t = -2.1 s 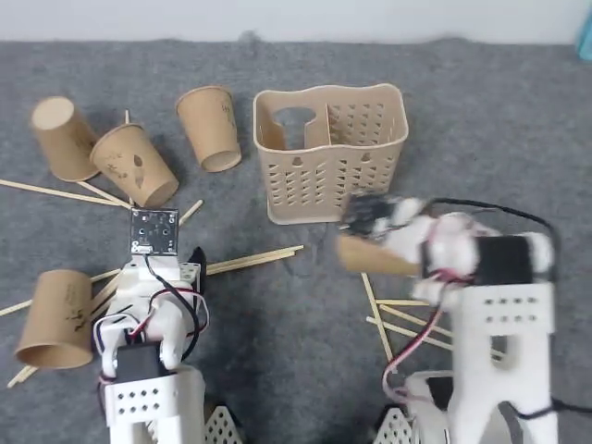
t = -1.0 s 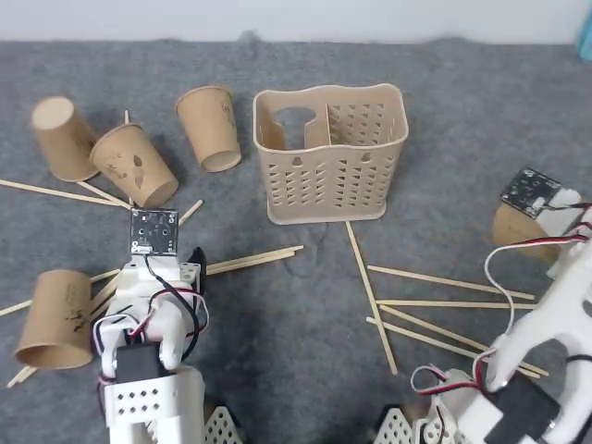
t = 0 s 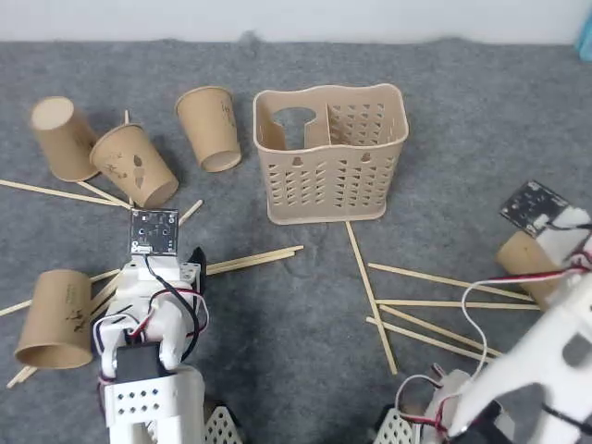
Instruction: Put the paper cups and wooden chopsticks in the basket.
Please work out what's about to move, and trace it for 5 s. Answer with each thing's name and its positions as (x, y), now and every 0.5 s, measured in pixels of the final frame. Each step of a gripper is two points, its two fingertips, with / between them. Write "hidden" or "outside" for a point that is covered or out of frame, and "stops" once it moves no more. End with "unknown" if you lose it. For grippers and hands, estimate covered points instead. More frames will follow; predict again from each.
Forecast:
brown paper cup: (537, 271) (540, 271) (536, 263) (521, 227) (521, 194) (522, 180) (523, 180) (520, 177) (472, 129) (413, 69) (360, 111)
right gripper: (536, 253)/(555, 233) (571, 283)/(586, 268) (555, 286)/(571, 279) (534, 246)/(548, 243) (538, 194)/(551, 193) (542, 171)/(554, 174) (540, 180)/(550, 183) (540, 180)/(549, 184) (497, 137)/(506, 140) (444, 85)/(453, 87) (389, 121)/(398, 121)

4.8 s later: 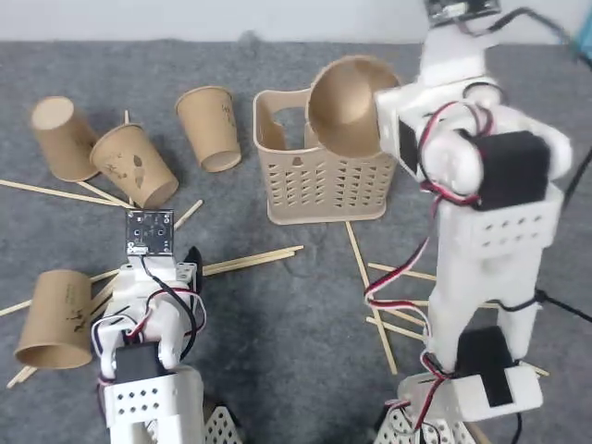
brown paper cup: (355, 107) (368, 117) (369, 115) (369, 115) (370, 115) (369, 116) (366, 119) (363, 121) stops
brown paper cup: (57, 320) (57, 320) (57, 320) (57, 320) (57, 320) (57, 320) (57, 320) (57, 320) (57, 320) (55, 320) (45, 321)
left gripper: (187, 249)/(194, 246) (187, 249)/(194, 246) (187, 249)/(194, 246) (187, 249)/(194, 246) (187, 249)/(194, 246) (187, 249)/(194, 246) (187, 249)/(194, 246) (187, 249)/(194, 246) (187, 249)/(194, 246) (159, 258)/(167, 254) (46, 299)/(56, 290)
right gripper: (384, 117)/(393, 117) (396, 126)/(405, 126) (396, 124)/(407, 124) (386, 133)/(397, 131) (376, 141)/(387, 138) (371, 156)/(381, 152) (382, 194)/(392, 191) (394, 233)/(403, 229) (398, 269)/(406, 265) (391, 293)/(399, 290) (396, 293)/(403, 290)

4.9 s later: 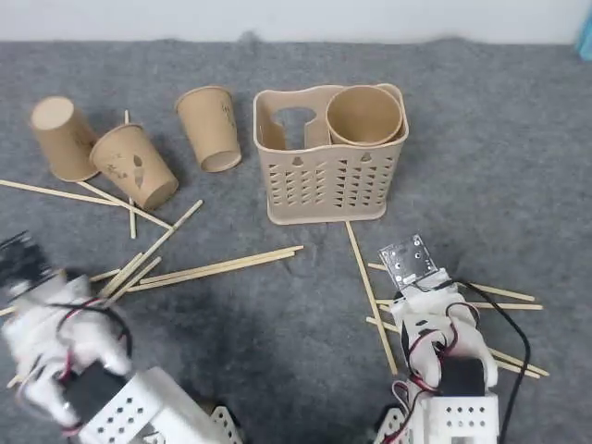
brown paper cup: (46, 320) (42, 325) (37, 328) (33, 327) (33, 326) (28, 321) (26, 318) (31, 318) (72, 311) (125, 289) (149, 219)
left gripper: (48, 294)/(58, 285) (35, 317)/(45, 308) (26, 329)/(38, 318) (23, 328)/(39, 314) (20, 342)/(40, 325) (18, 320)/(36, 295) (23, 307)/(39, 282) (34, 296)/(46, 282) (77, 281)/(86, 275) (130, 255)/(139, 252) (152, 182)/(162, 179)

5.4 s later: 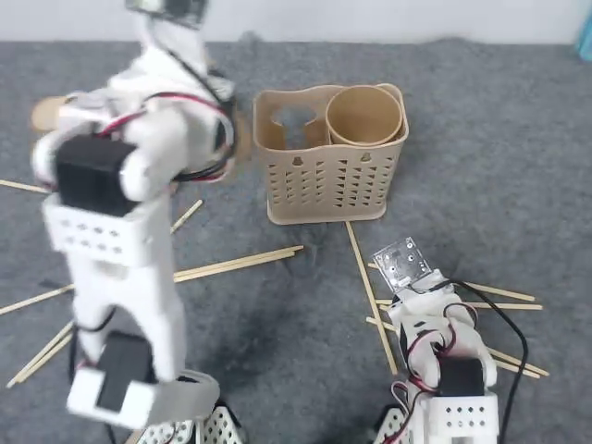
brown paper cup: (204, 132) (269, 110) (334, 87) (361, 92) (362, 115) stops
left gripper: (207, 92)/(216, 91) (281, 82)/(290, 82) (355, 71)/(364, 74) (372, 68)/(397, 82) (341, 61)/(387, 78) (285, 52)/(333, 54) (200, 77)/(236, 75) (115, 103)/(139, 95) (89, 120)/(106, 111) (101, 131)/(117, 122) (117, 144)/(132, 135)

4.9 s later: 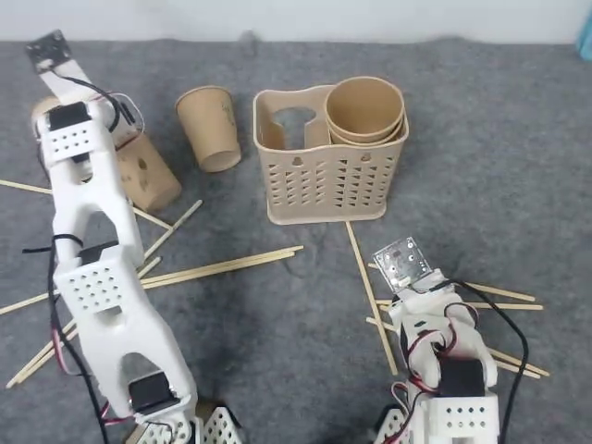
brown paper cup with leaf print: (140, 169) (156, 187) (173, 205) (183, 216) (184, 215) (184, 214) (182, 209) (190, 174) (227, 94) (326, 68) (347, 71)
left gripper: (111, 141)/(126, 131) (141, 159)/(155, 151) (156, 182)/(173, 174) (154, 203)/(176, 196) (143, 219)/(166, 211) (147, 224)/(165, 218) (155, 213)/(161, 210) (162, 179)/(169, 176) (194, 112)/(202, 108) (288, 80)/(296, 78) (315, 81)/(323, 79)

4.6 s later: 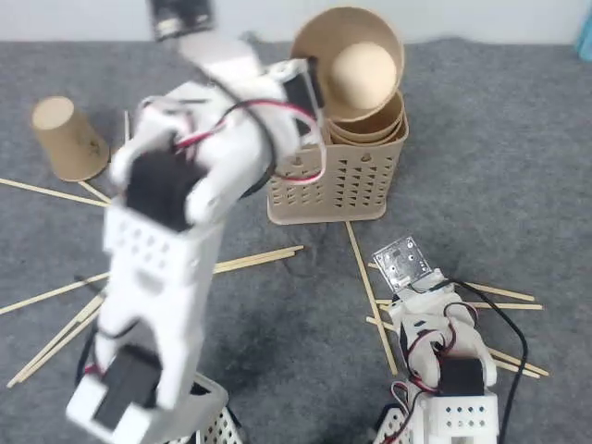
brown paper cup with leaf print: (349, 66) (347, 73) (353, 94) (364, 107) (364, 111) stops
left gripper: (310, 76)/(318, 74) (316, 82)/(325, 80) (320, 98)/(336, 95) (324, 108)/(364, 105) (334, 111)/(355, 108) (349, 106)/(358, 106) (367, 108)/(376, 109) (339, 94)/(348, 94) (218, 19)/(230, 18) (135, 19)/(146, 18) (170, 52)/(181, 46)

